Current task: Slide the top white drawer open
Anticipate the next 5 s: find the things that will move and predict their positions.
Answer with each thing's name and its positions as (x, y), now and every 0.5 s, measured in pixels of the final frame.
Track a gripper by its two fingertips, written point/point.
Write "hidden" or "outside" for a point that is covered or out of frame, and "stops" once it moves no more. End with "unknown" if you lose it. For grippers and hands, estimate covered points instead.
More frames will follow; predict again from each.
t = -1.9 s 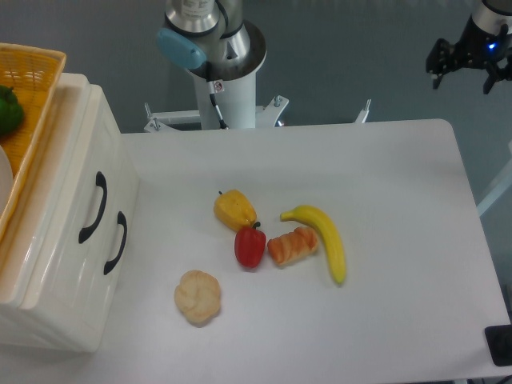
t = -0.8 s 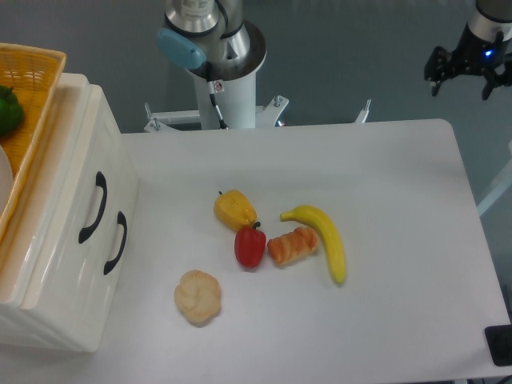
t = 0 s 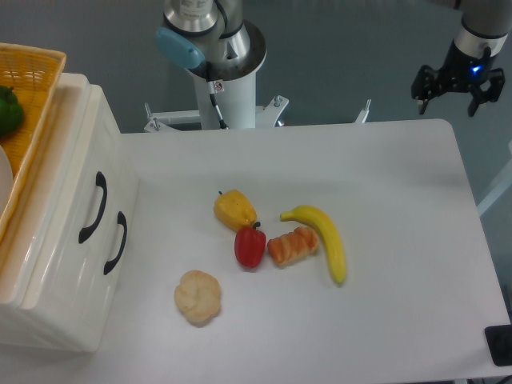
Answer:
top white drawer: (22, 201) (22, 201) (27, 199) (32, 197) stops
gripper: (468, 113)/(422, 111) (437, 139)/(391, 141) (376, 168)/(329, 174) (322, 183)/(277, 189) (285, 189)/(239, 194) (233, 198)/(183, 196) (210, 195)/(159, 190) (194, 195)/(143, 190) (165, 203)/(114, 197) stops

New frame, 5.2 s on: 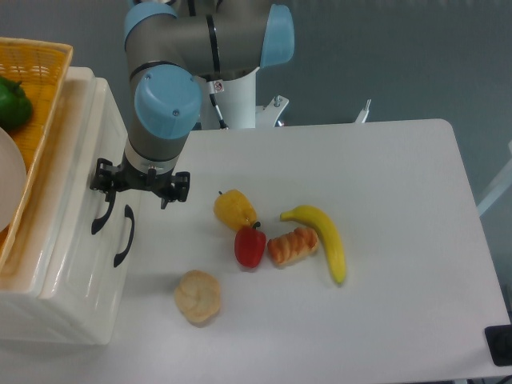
top white drawer: (34, 197) (34, 197) (34, 197) (34, 197) (34, 197) (36, 197) (46, 199) (60, 201) (78, 202) (94, 202) (108, 203)
gripper: (161, 204)/(110, 197) (161, 205)/(111, 198) (159, 206)/(108, 198) (159, 206)/(109, 200) (160, 207)/(109, 200) (161, 209)/(111, 202) (170, 209)/(120, 203) (188, 211)/(138, 208) (203, 213)/(154, 210) (219, 214)/(170, 211) (232, 215)/(184, 211)

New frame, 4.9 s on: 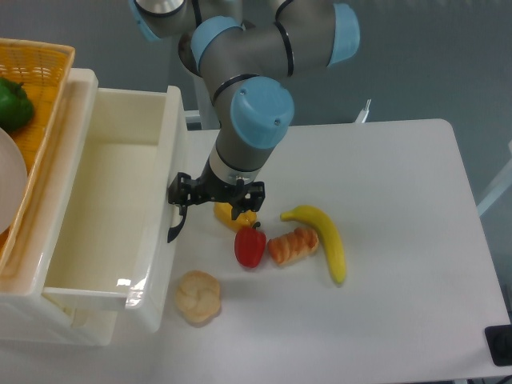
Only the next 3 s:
top white drawer: (106, 203) (117, 204) stops
gripper: (231, 215)/(183, 211) (243, 215)/(196, 212) (244, 215)/(197, 211) (237, 217)/(191, 213) (239, 213)/(193, 209) (244, 207)/(198, 204) (284, 202)/(236, 197)

